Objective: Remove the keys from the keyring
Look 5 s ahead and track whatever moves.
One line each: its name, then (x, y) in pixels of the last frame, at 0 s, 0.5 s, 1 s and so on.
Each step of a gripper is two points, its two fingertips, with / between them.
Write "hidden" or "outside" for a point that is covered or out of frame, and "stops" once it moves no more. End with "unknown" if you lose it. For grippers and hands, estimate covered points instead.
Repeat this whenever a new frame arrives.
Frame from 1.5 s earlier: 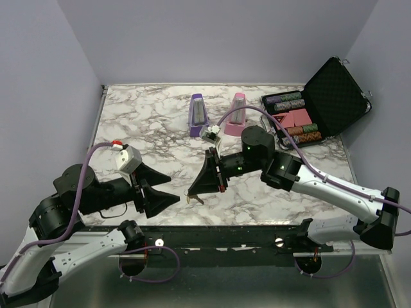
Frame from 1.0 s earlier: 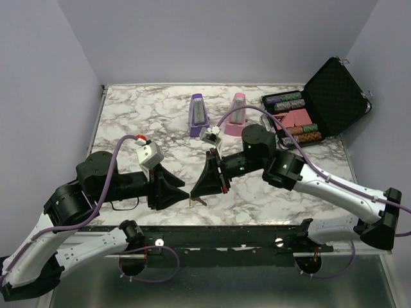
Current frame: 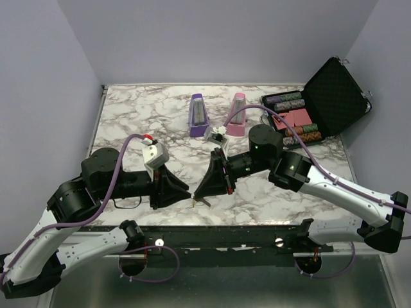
robot's left gripper: (190, 189)/(192, 195) (192, 191)/(193, 195) (194, 193)/(195, 195) (194, 195)/(194, 195) (193, 191)/(193, 191) (193, 187)/(193, 187) (187, 175)/(191, 187) (183, 180)/(186, 192) (190, 190)/(191, 197) (193, 192)/(194, 195) (195, 192)/(195, 192)

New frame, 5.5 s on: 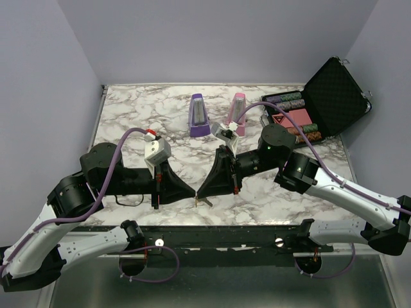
metal keyring: (196, 195) (196, 195) (196, 195) (193, 186) (191, 179) (191, 178) (189, 180) (188, 182) (188, 184) stops
brass key: (196, 202) (196, 203) (196, 203) (192, 194) (190, 187) (190, 186) (189, 187) (188, 189) (188, 191) stops
silver key: (204, 200) (205, 201) (205, 201) (200, 192) (198, 186) (198, 185) (197, 186) (196, 188) stops
robot's left gripper: (196, 193)/(196, 193) (197, 194)/(197, 194) (197, 194)/(197, 194) (193, 183)/(193, 183) (191, 174)/(191, 174) (190, 168)/(192, 173) (179, 161)/(184, 175) (185, 173)/(189, 184) (190, 180)/(191, 182) (190, 182)/(190, 183) (181, 176)/(185, 188)
robot's right gripper: (197, 195)/(197, 195) (197, 195)/(197, 195) (197, 195)/(197, 195) (193, 185)/(193, 185) (192, 177)/(192, 177) (192, 175)/(192, 175) (192, 177)/(192, 177) (189, 180)/(189, 180) stops

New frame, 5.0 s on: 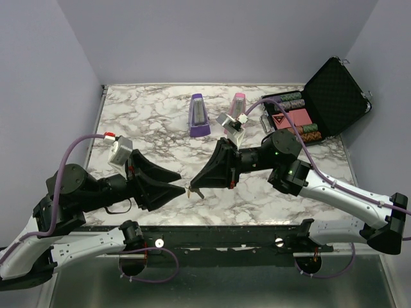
robot's left gripper: (181, 176)/(185, 188) (189, 180)/(190, 182) (190, 181)/(190, 181) (189, 180)/(189, 180) (187, 179)/(187, 179) (186, 178)/(186, 178) (187, 178)/(187, 178) (187, 177)/(187, 178) (174, 167)/(178, 179) (181, 173)/(183, 178) (183, 173)/(184, 175)

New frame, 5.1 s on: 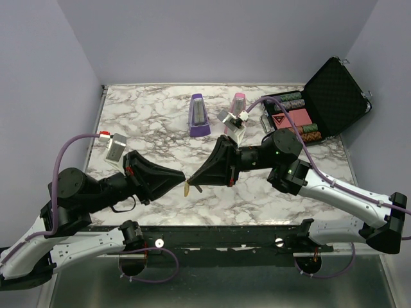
metal keyring: (186, 179) (187, 179) (185, 180) (181, 178) (178, 175) (171, 163) (170, 163) (168, 170) (170, 175) stops
brass key: (186, 189) (187, 184) (185, 187) (181, 187) (180, 183) (167, 169) (170, 170) (172, 175) (172, 183) stops
silver key: (195, 185) (195, 186) (193, 187) (190, 184) (188, 180) (182, 170) (181, 169) (179, 175) (180, 181) stops
robot's left gripper: (184, 173)/(184, 175) (187, 176)/(187, 176) (185, 178)/(185, 178) (177, 177)/(177, 177) (178, 174)/(178, 174) (182, 191)/(182, 191) (167, 179)/(172, 188) (153, 167)/(159, 174) (157, 164)/(160, 170) (163, 168)/(166, 173) (162, 166)/(164, 170)
robot's right gripper: (189, 180)/(189, 180) (189, 181)/(189, 181) (187, 180)/(187, 180) (179, 174)/(179, 174) (180, 169)/(180, 169) (174, 163)/(174, 163) (173, 164)/(173, 164) (172, 170)/(172, 170) (174, 176)/(174, 176) (173, 175)/(173, 175) (171, 174)/(171, 174)

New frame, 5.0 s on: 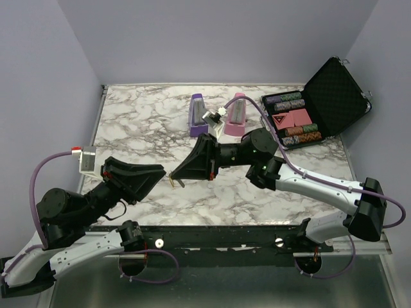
silver key: (179, 180) (178, 180) (176, 180) (176, 181) (178, 184) (180, 187) (182, 189) (179, 183) (176, 179) stops
robot's left gripper: (162, 166)/(164, 170) (162, 167)/(164, 171) (165, 170)/(165, 170) (166, 170)/(166, 170) (170, 171)/(170, 171) (177, 180)/(177, 180) (179, 177)/(184, 187) (170, 164)/(181, 177) (158, 169)/(162, 176) (163, 167)/(165, 171) (165, 168)/(165, 169)
robot's right gripper: (171, 174)/(171, 174) (171, 174)/(171, 174) (169, 174)/(169, 174) (169, 174)/(169, 174) (169, 176)/(169, 176) (172, 185)/(172, 185) (173, 186)/(173, 186) (170, 179)/(170, 179) (169, 174)/(169, 174) stops

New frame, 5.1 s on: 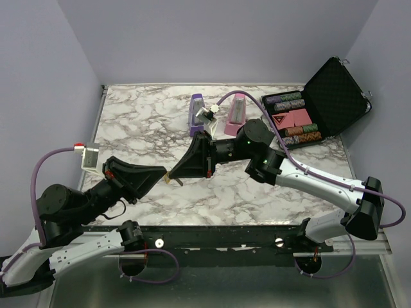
metal keyring: (167, 171) (168, 171) (169, 173) (172, 180) (174, 186) (177, 190) (179, 192) (183, 185) (187, 178) (189, 171) (186, 162)
brass key: (167, 178) (167, 178) (168, 179) (171, 185) (174, 188) (176, 188) (178, 186) (184, 189) (188, 185) (188, 174) (187, 170)
silver key: (176, 179) (176, 179) (178, 181) (182, 186) (184, 190) (186, 193) (189, 193) (194, 185) (197, 178) (199, 173) (195, 166)
robot's left gripper: (165, 168)/(165, 169) (166, 169)/(166, 169) (168, 172)/(168, 172) (171, 179)/(171, 179) (173, 184)/(173, 184) (177, 190)/(177, 190) (179, 192)/(179, 192) (183, 192)/(183, 192) (182, 199)/(182, 199) (165, 175)/(173, 187) (173, 164)/(180, 174)
robot's right gripper: (169, 174)/(169, 174) (169, 174)/(169, 174) (170, 177)/(170, 177) (174, 183)/(174, 183) (176, 186)/(176, 186) (179, 190)/(179, 190) (181, 193)/(181, 193) (187, 190)/(187, 190) (190, 172)/(190, 172) (192, 171)/(192, 171) (188, 159)/(188, 159)

